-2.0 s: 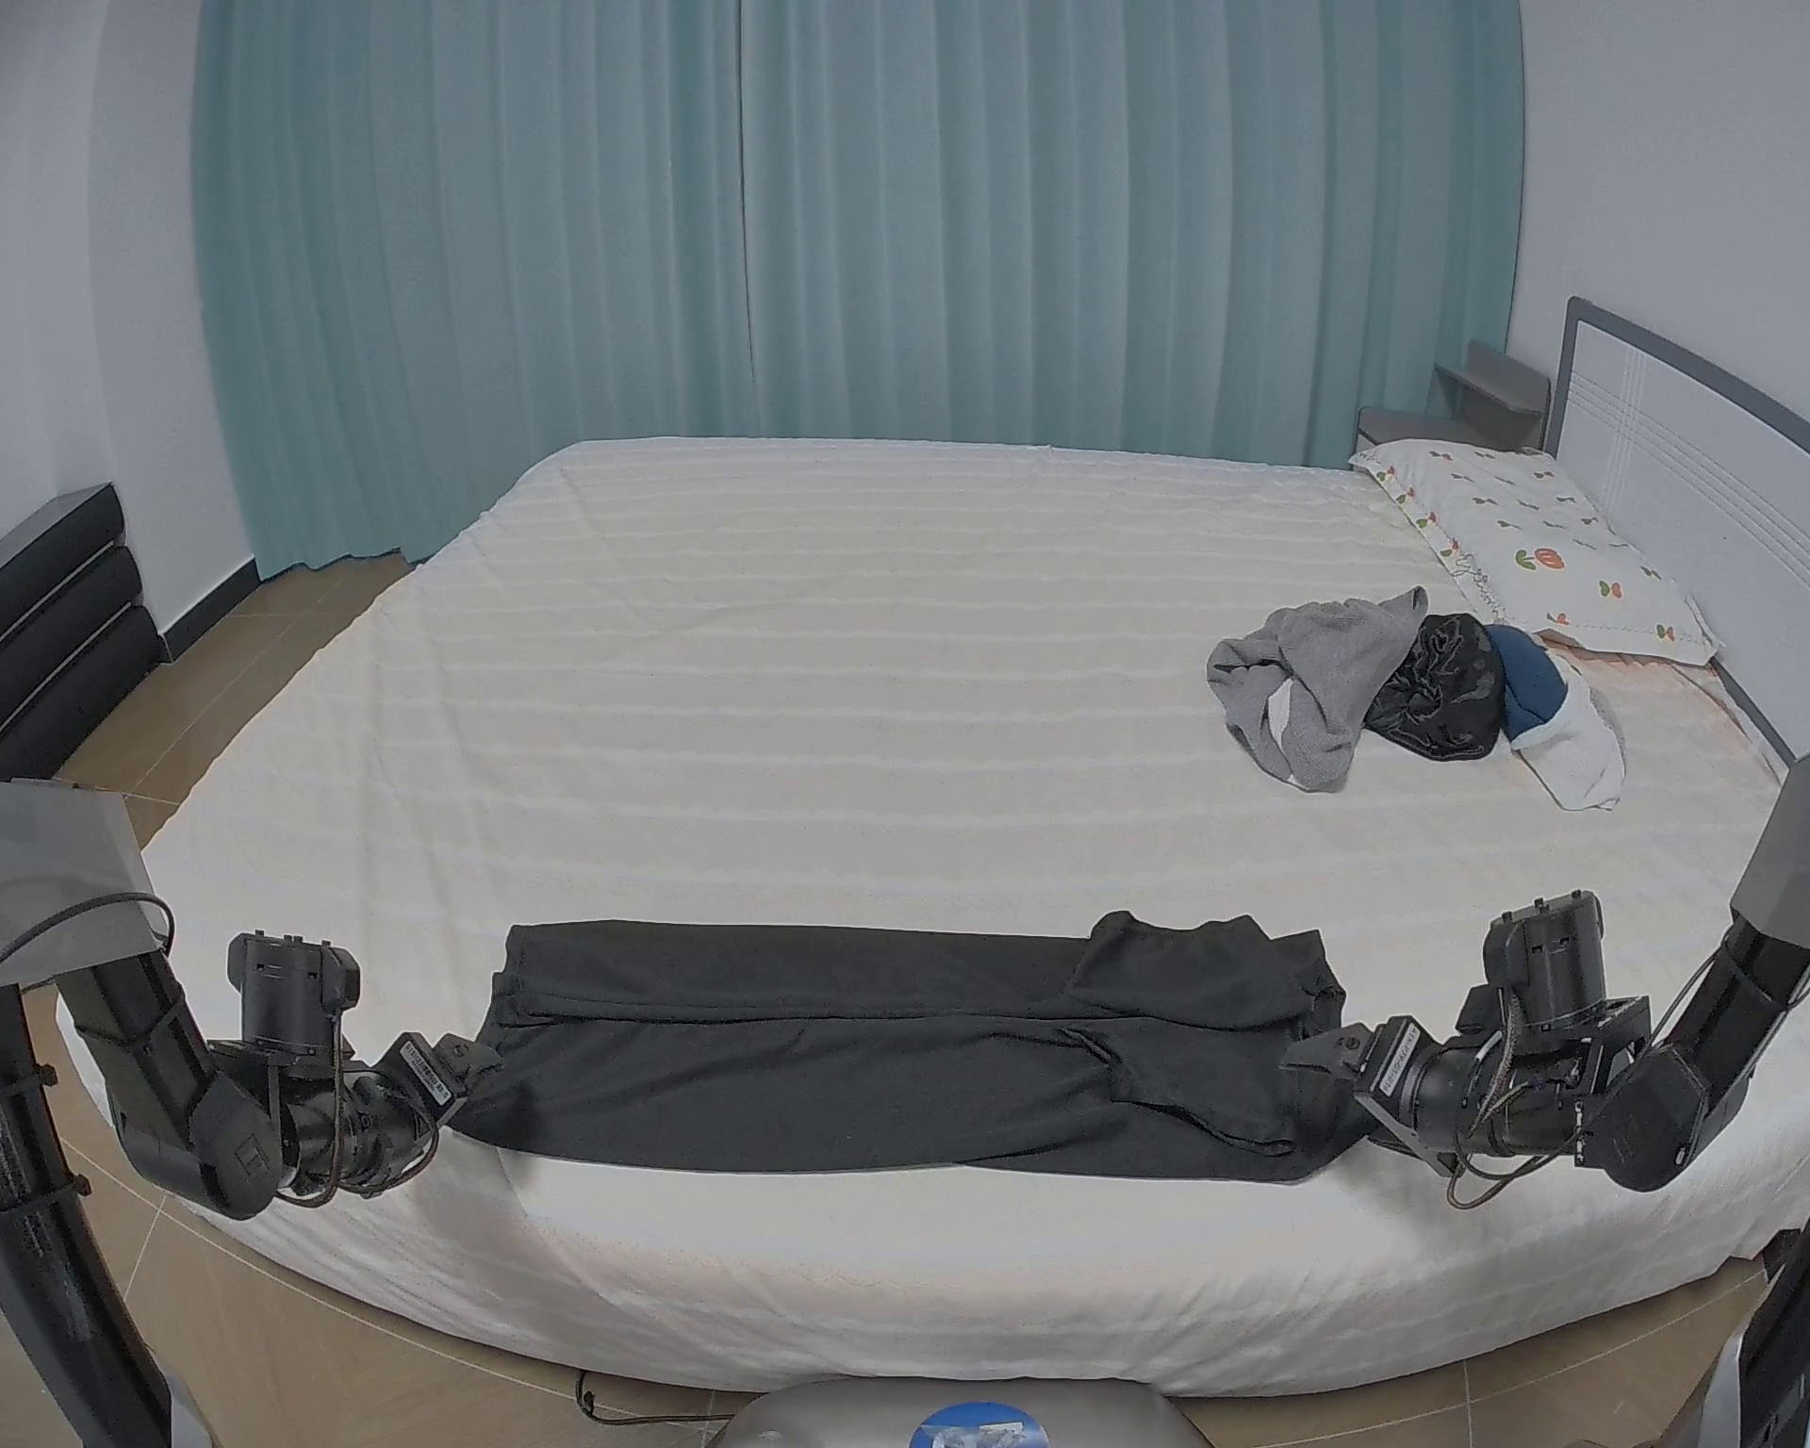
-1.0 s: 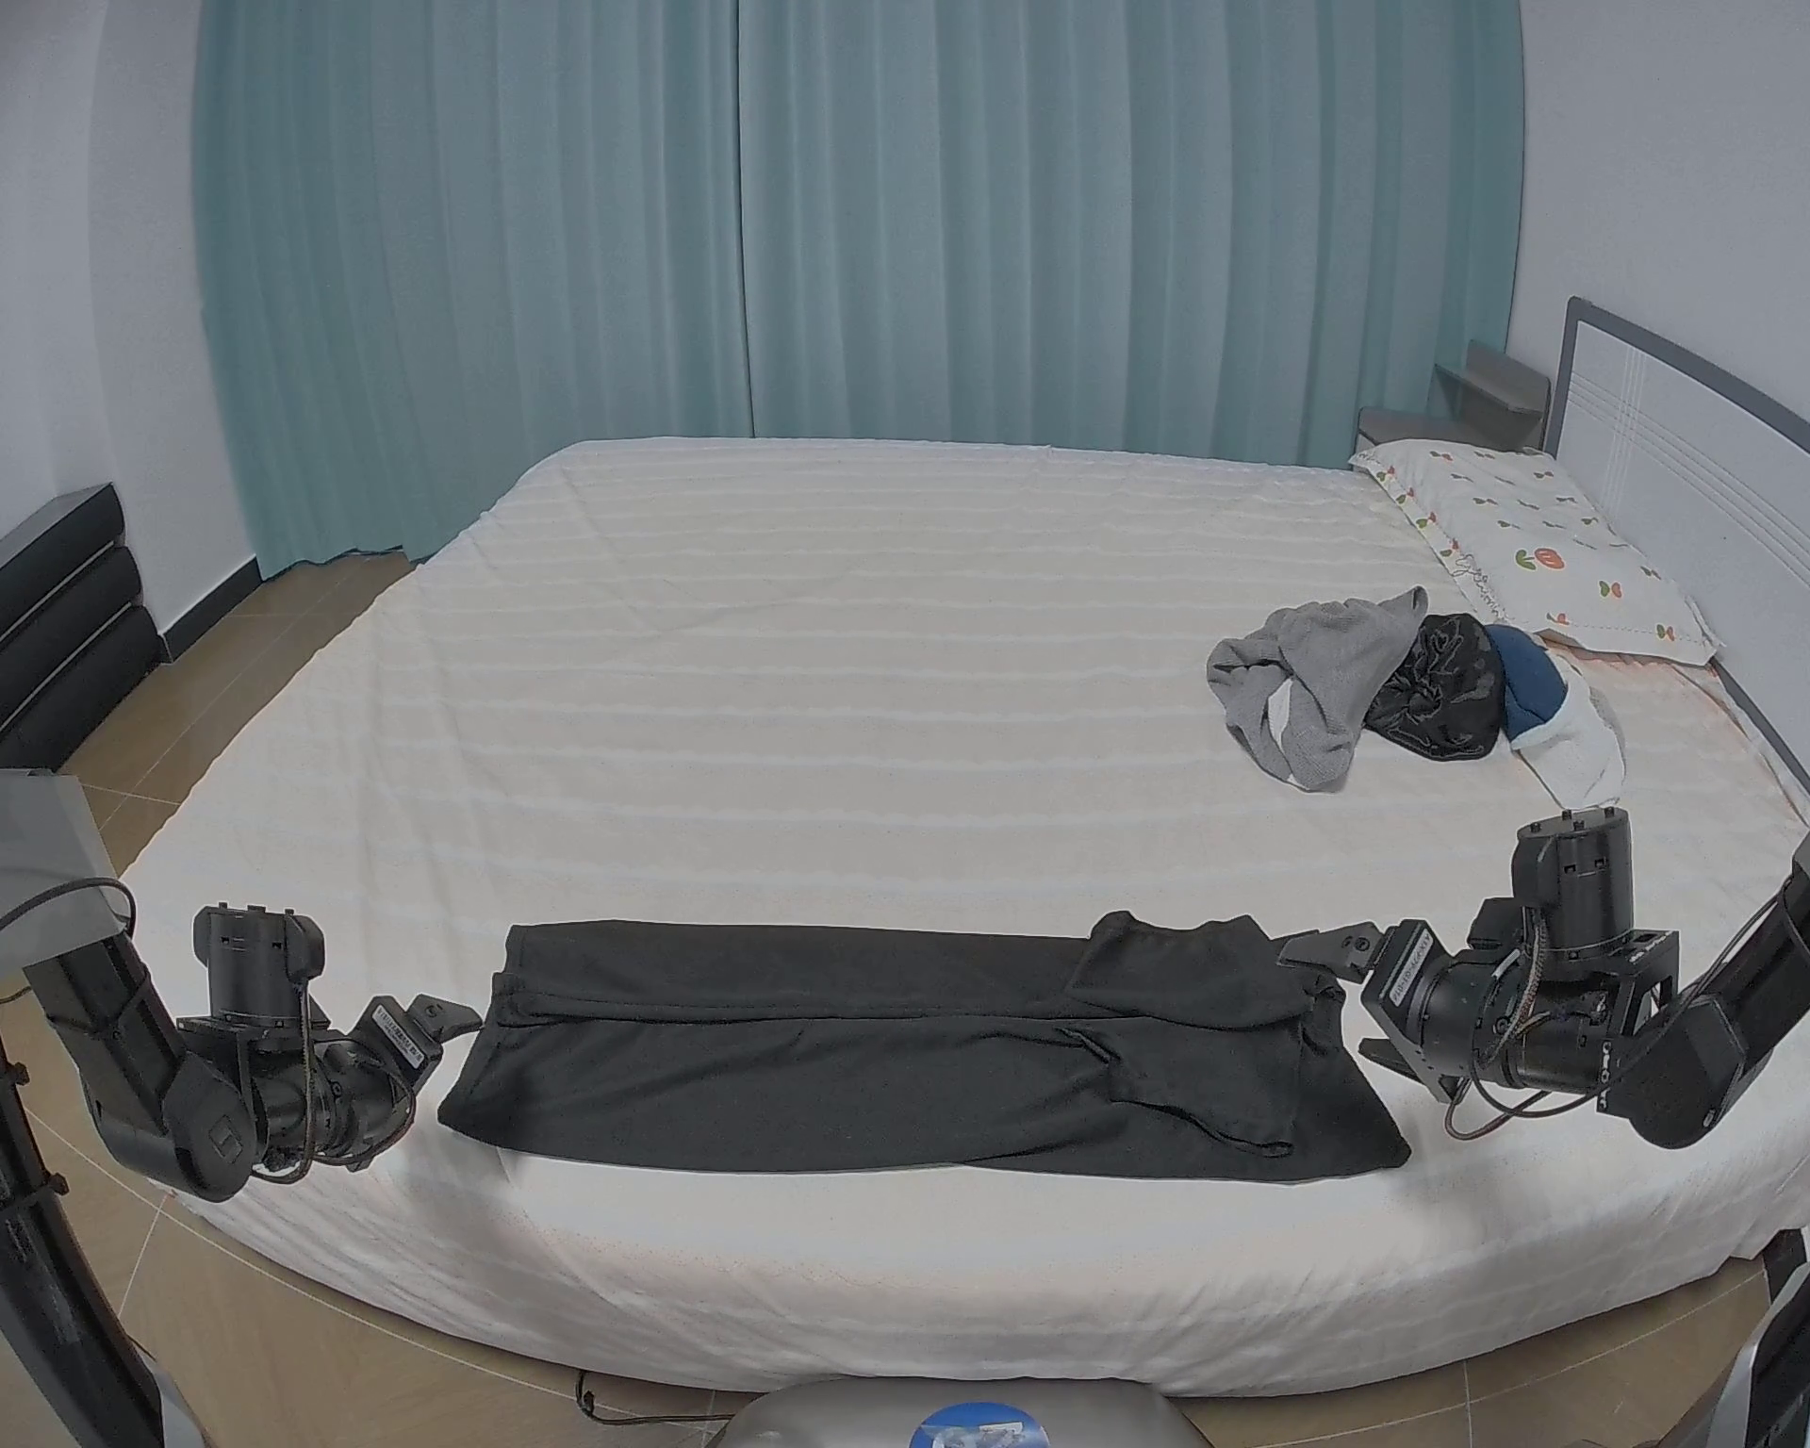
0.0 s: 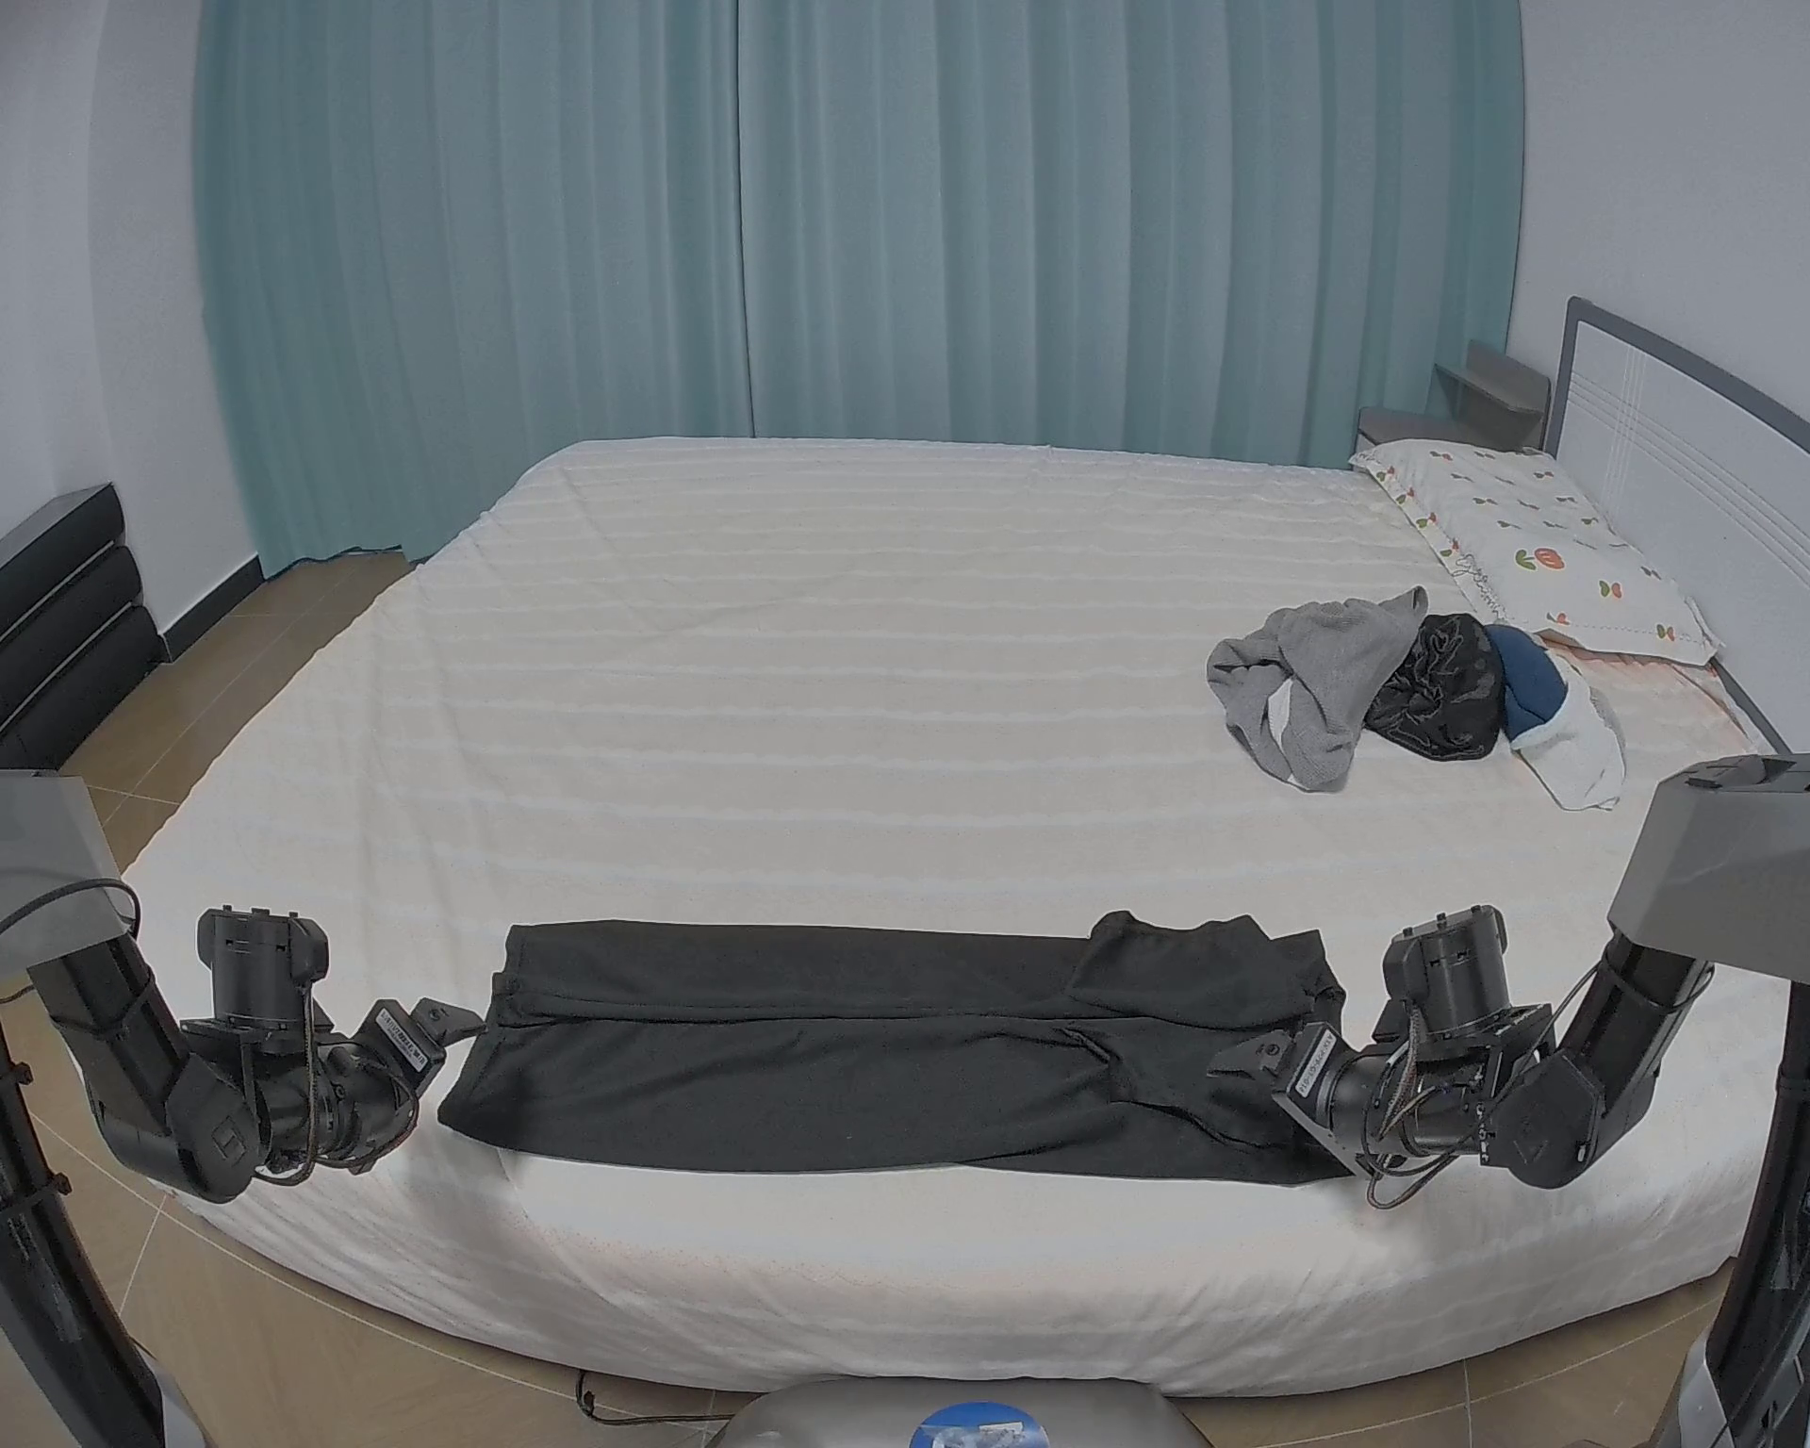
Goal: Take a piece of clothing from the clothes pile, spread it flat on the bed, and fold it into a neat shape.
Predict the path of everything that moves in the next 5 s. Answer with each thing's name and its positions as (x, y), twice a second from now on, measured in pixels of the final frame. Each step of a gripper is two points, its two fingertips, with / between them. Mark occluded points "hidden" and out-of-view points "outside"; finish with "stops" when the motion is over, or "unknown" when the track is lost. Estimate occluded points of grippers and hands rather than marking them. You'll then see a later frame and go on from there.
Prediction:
robot's left gripper: (411, 1122)/(478, 1030) (410, 1120)/(477, 1028) (410, 1117)/(476, 1025) (418, 1054)/(484, 961) (467, 1008)/(555, 947) (472, 1011)/(571, 973) (530, 1003)/(541, 999) (502, 980)/(511, 976) (475, 969)/(484, 965) stops
robot's right gripper: (1217, 1062)/(1295, 1133) (1275, 1120)/(1279, 1124) (1298, 1123)/(1302, 1127) (1267, 1091)/(1350, 1162) (1292, 1062)/(1369, 1139) (1288, 1065)/(1364, 1142) (1287, 1066)/(1364, 1143) (1288, 1068)/(1364, 1144) (1289, 1064)/(1365, 1141) (1314, 1033)/(1385, 1115) (1319, 1023)/(1388, 1106)

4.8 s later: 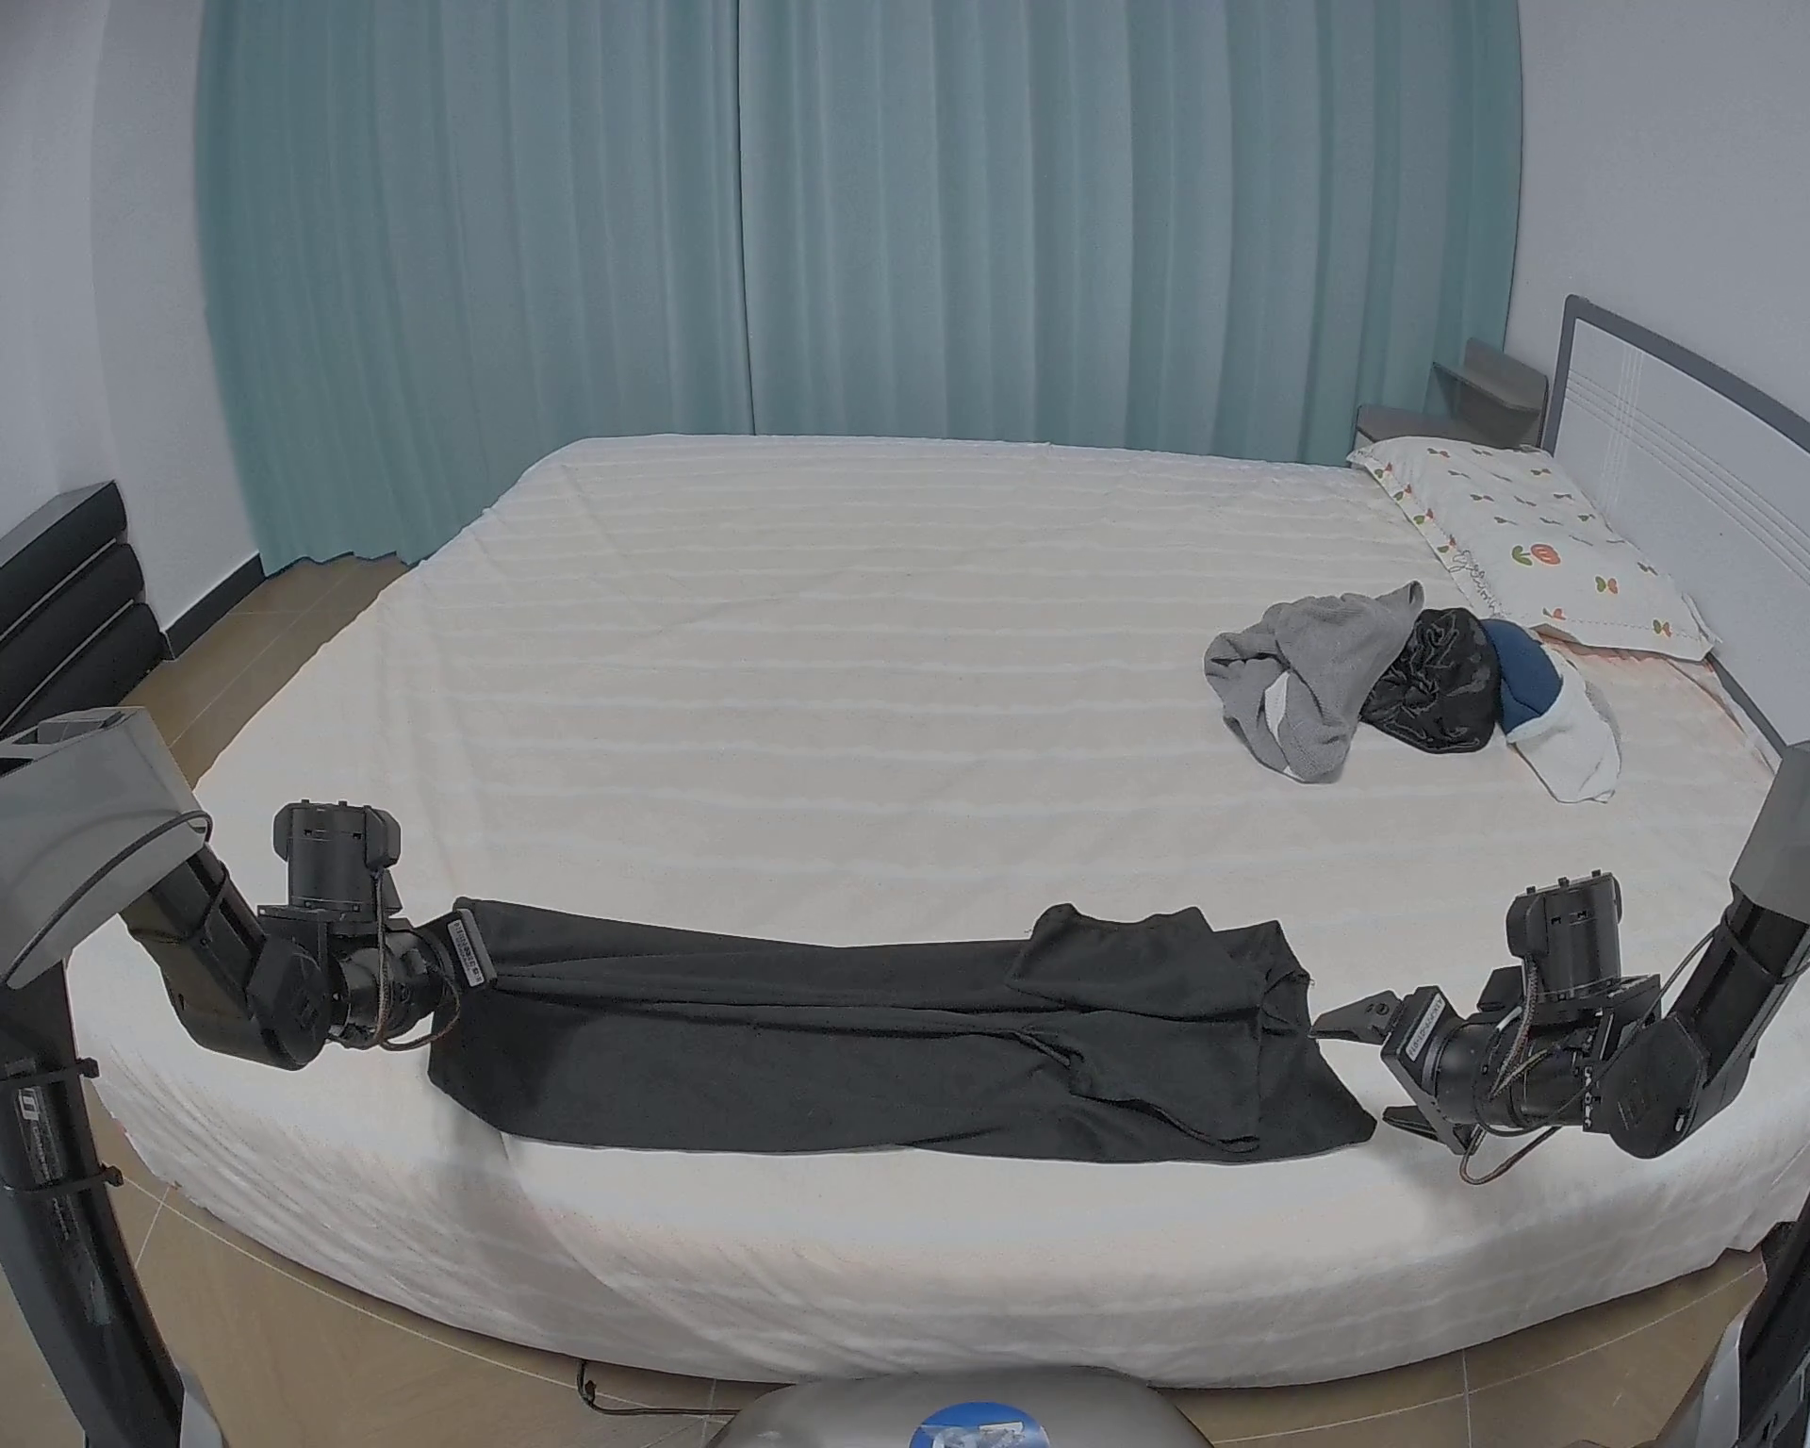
black garment: (885, 1038) (898, 1022) (895, 1014) (854, 1022) (795, 1026) (781, 1037) (772, 1044) (779, 1044) (853, 1044) (925, 1049) (967, 1057)
robot's left gripper: (461, 970)/(470, 966) (487, 949)/(496, 945) (577, 922)/(587, 917) (714, 878)/(725, 872) (852, 882)/(863, 877) (859, 930)/(968, 884) (754, 949)/(879, 876) (612, 1029)/(689, 912) (571, 1060)/(623, 935) (572, 1089)/(625, 967) (571, 1093)/(628, 974)
robot's right gripper: (1318, 1026)/(1387, 1109) (1320, 1021)/(1388, 1105) (1319, 1020)/(1386, 1104) (1316, 1022)/(1384, 1106) (1310, 1027)/(1379, 1110) (1303, 1034)/(1373, 1116) (1285, 1046)/(1358, 1125) (1191, 1064)/(1285, 1129) (1062, 1070)/(1185, 1107) (1051, 1057)/(1180, 1075) (1154, 1097)/(1279, 1107)

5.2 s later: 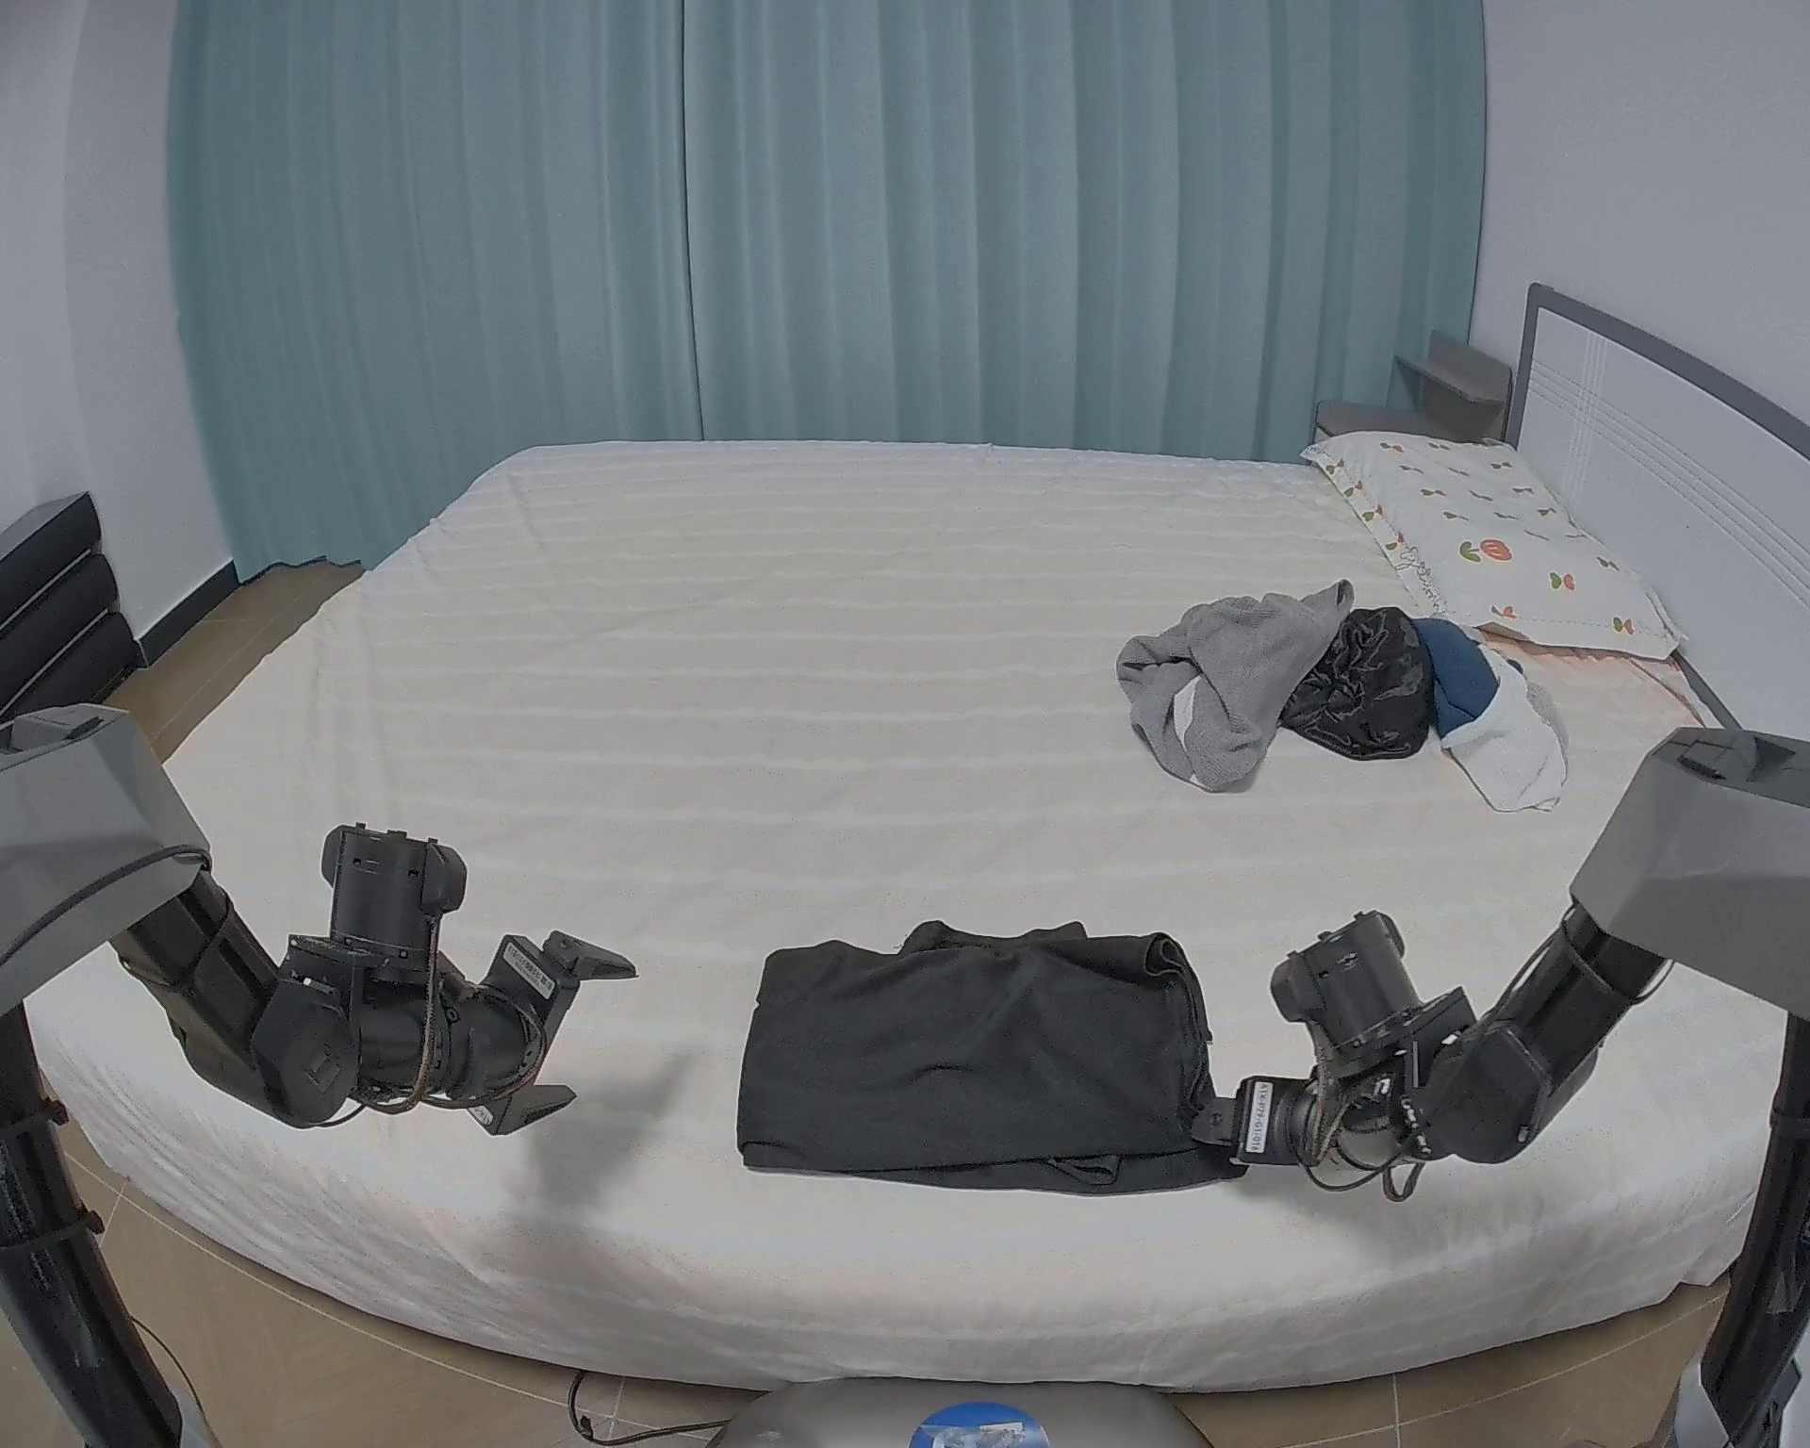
robot's right gripper: (1204, 1122)/(1329, 1132) (1210, 1017)/(1325, 1048) (1104, 914)/(1207, 950) (1164, 925)/(1169, 927) (1148, 903)/(1215, 940) (1168, 982)/(1254, 1043) (1168, 1040)/(1249, 1096) (1223, 1094)/(1227, 1097) (1254, 1101)/(1258, 1104) (1255, 1119)/(1280, 1129) (1187, 950)/(1269, 1002)

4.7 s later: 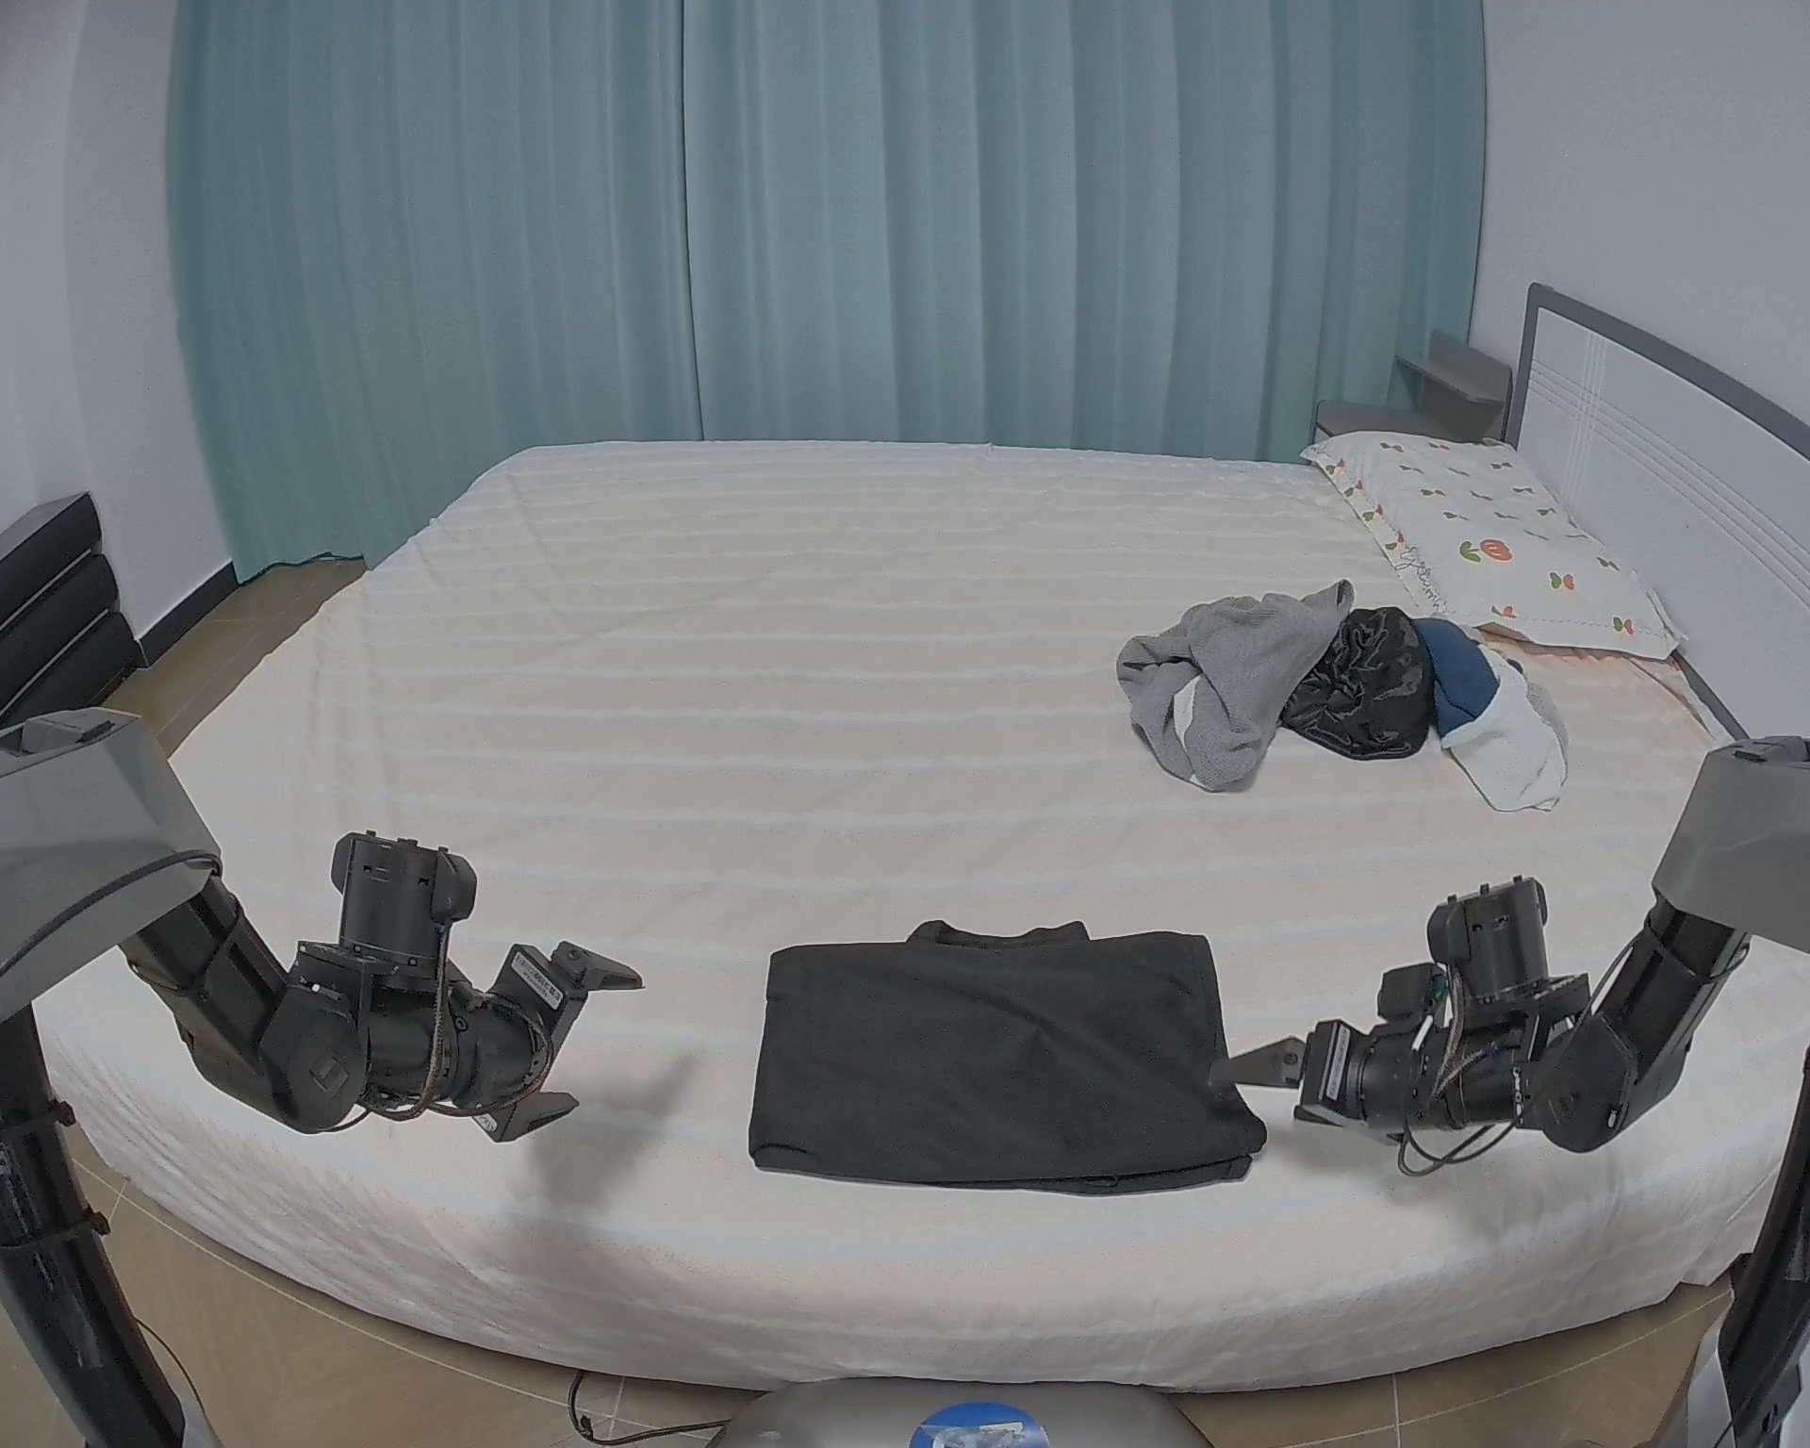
black garment: (1001, 1061) (1001, 1061) (1001, 1061) (1003, 1058) (1003, 1058) (1001, 1058) (1001, 1058) (1001, 1058) (968, 1061) (915, 1069) (865, 1080)
robot's left gripper: (575, 1102)/(636, 987) (574, 1103)/(635, 988) (575, 1108)/(642, 998) (575, 1108)/(642, 999) (576, 1106)/(642, 995) (575, 1107)/(642, 997) (575, 1108)/(642, 998) (575, 1108)/(642, 997) (579, 1100)/(641, 984) (588, 1098)/(653, 984) (598, 1057)/(685, 980)
robot's right gripper: (1217, 1070)/(1298, 1107) (1165, 896)/(1241, 958) (1170, 925)/(1177, 931) (1200, 914)/(1204, 917) (1188, 902)/(1233, 945) (1208, 1003)/(1281, 1070) (1246, 1112)/(1254, 1118) (1253, 1120)/(1274, 1136) (1270, 1051)/(1337, 1129) stops

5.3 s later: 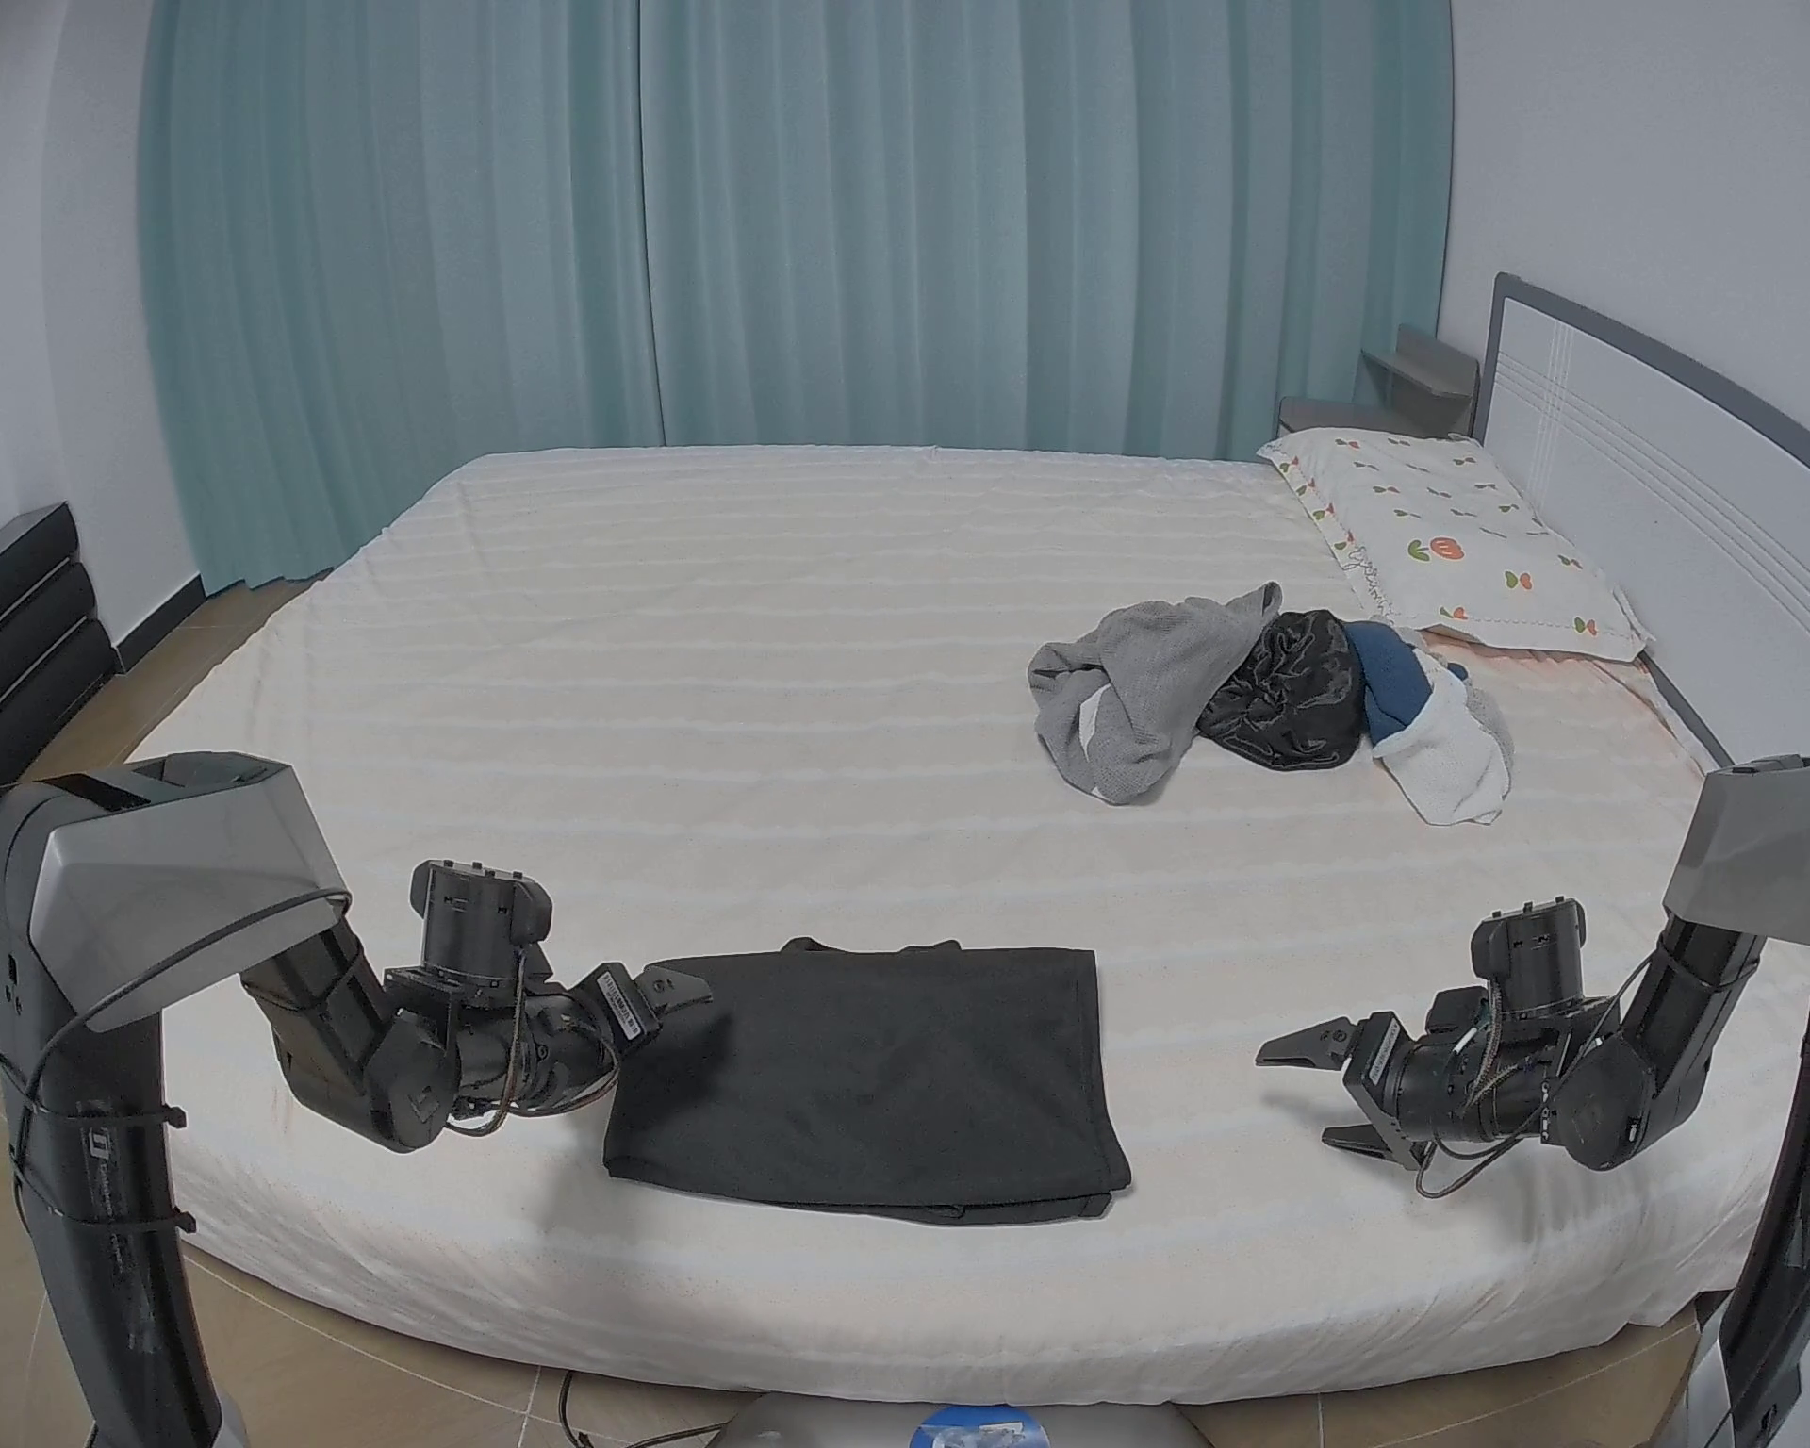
robot's left gripper: (612, 1063)/(703, 996) (660, 1035)/(666, 1030) (651, 1042)/(658, 1037) (649, 1036)/(657, 1029) (644, 1039)/(651, 1032) (630, 1039)/(637, 1032) (624, 1037)/(631, 1030) (625, 1040)/(632, 1032) (616, 1071)/(654, 1031) (554, 1075)/(630, 980) (386, 942)/(472, 839)
robot's right gripper: (1262, 1052)/(1326, 1129) (1264, 1049)/(1327, 1127) (1267, 1041)/(1327, 1123) (1265, 1045)/(1325, 1127) (1262, 1049)/(1322, 1130) (1259, 1052)/(1320, 1133) (1258, 1052)/(1319, 1133) (1258, 1053)/(1319, 1134) (1249, 1054)/(1312, 1134) (1288, 1029)/(1352, 1104) (1447, 938)/(1512, 980)

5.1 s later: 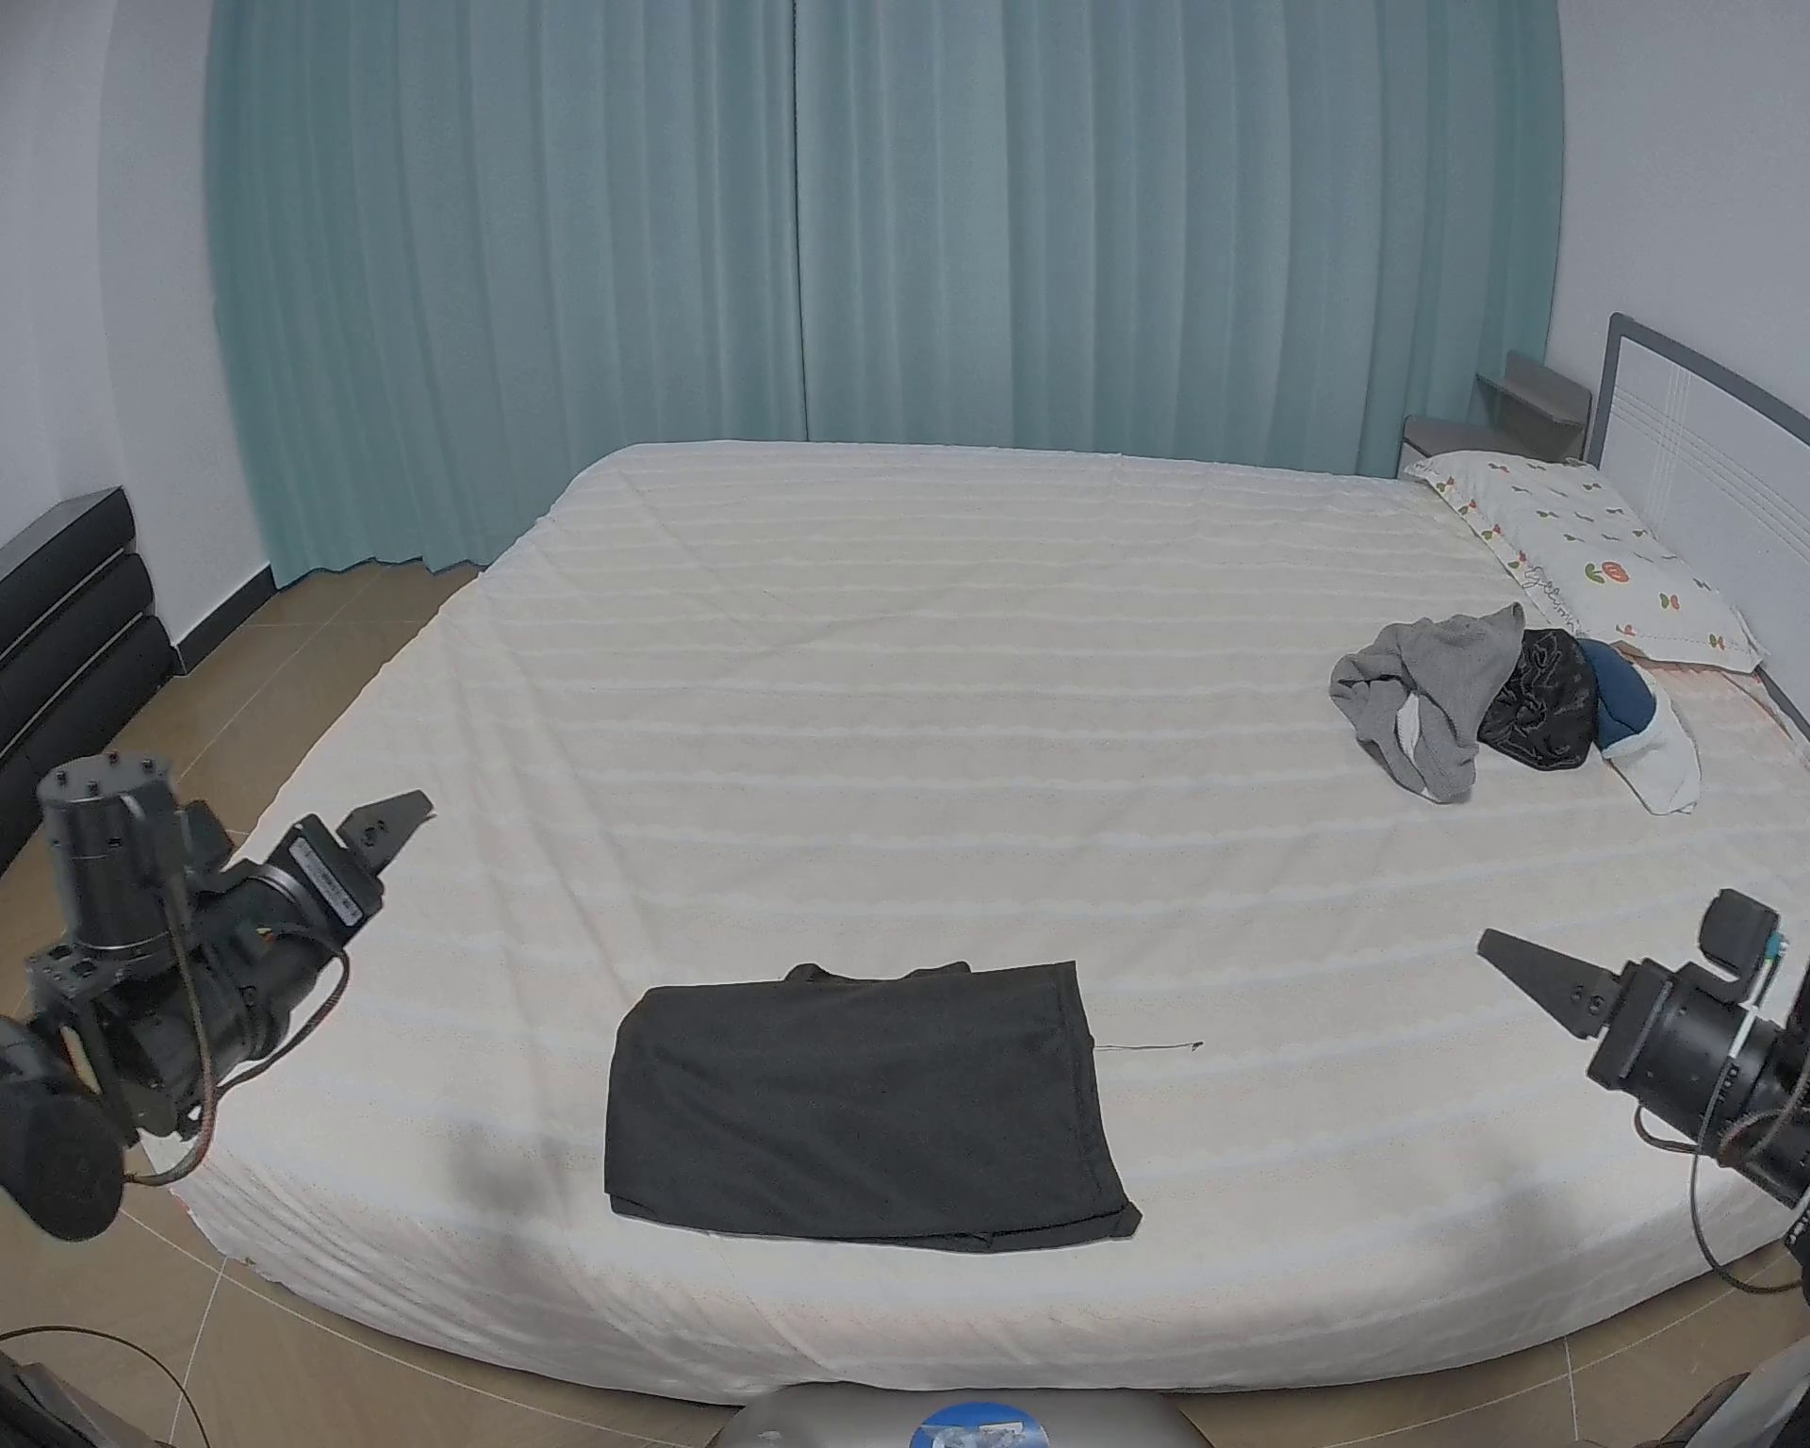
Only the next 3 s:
robot's left gripper: (333, 914)/(425, 814) (46, 908)/(140, 836) outside outside/(2, 1141) outside/(53, 1175) (16, 1180)/(127, 1208) (28, 1186)/(139, 1216)
robot's right gripper: (1489, 937)/(1551, 966) (1633, 1134)/(1684, 1069) (1683, 1278)/(1753, 1165) (1755, 1212)/outside (1735, 1238)/outside (1700, 1219)/(1800, 1145) (1687, 1230)/(1791, 1151)

